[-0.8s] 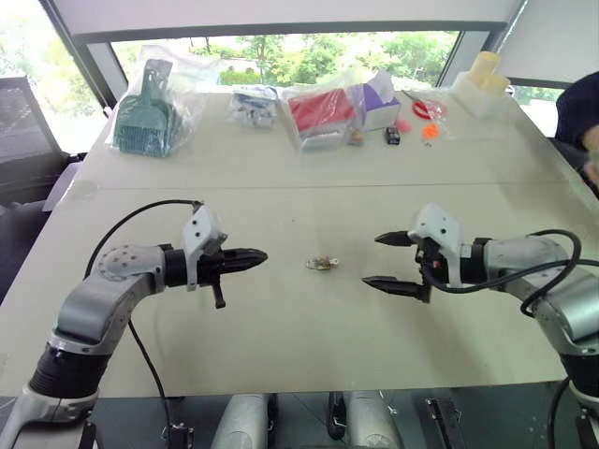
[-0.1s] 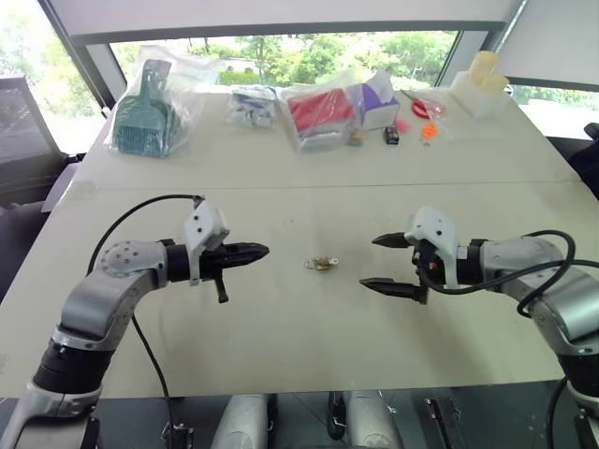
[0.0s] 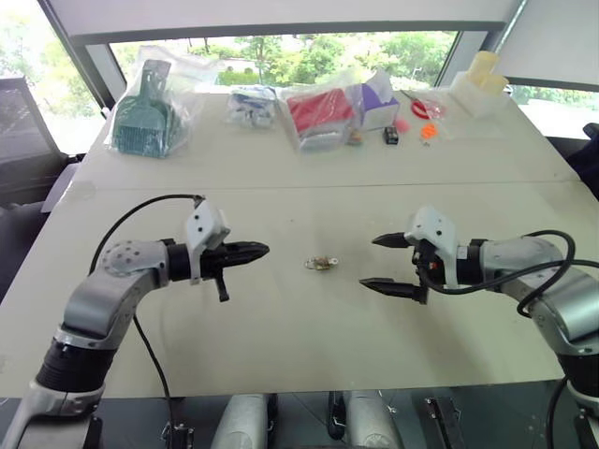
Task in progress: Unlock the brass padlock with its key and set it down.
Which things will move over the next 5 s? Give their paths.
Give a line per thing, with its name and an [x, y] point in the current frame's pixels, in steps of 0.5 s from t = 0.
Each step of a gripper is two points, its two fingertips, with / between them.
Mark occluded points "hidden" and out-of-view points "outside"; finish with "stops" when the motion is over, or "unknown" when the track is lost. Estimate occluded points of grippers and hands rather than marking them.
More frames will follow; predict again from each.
brass padlock: [319, 264] [319, 264] [319, 264] [321, 263] [303, 255] [296, 245] [293, 234] [289, 224] stops
small silver key: [333, 262] [333, 262] [333, 262] [336, 262] [318, 254] [311, 244] [308, 234] [304, 224] stops
left gripper: [270, 247]/[270, 250] [292, 246]/[293, 267] [314, 246]/[316, 284] [326, 249]/[330, 280] [309, 248]/[313, 264] [302, 239]/[305, 252] [299, 228]/[302, 241] [296, 218]/[299, 231] [298, 214]/[299, 228] stops
right gripper: [372, 241]/[358, 281] [371, 240]/[357, 279] [371, 239]/[356, 278] [373, 238]/[356, 277] [362, 224]/[347, 266] [343, 221]/[332, 253] [322, 221]/[317, 239] [300, 221]/[302, 225] [302, 218]/[303, 222] [295, 207]/[298, 227] [287, 205]/[291, 230]

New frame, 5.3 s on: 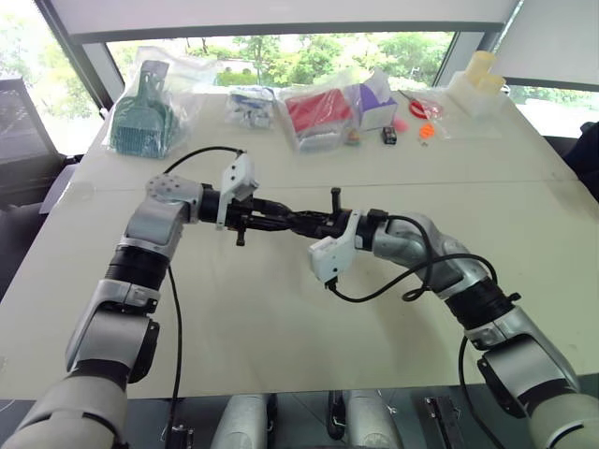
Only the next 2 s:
left gripper: [291, 211]/[292, 225] [290, 200]/[295, 239] [283, 192]/[286, 205] [283, 220]/[285, 224] [282, 207]/[284, 210]

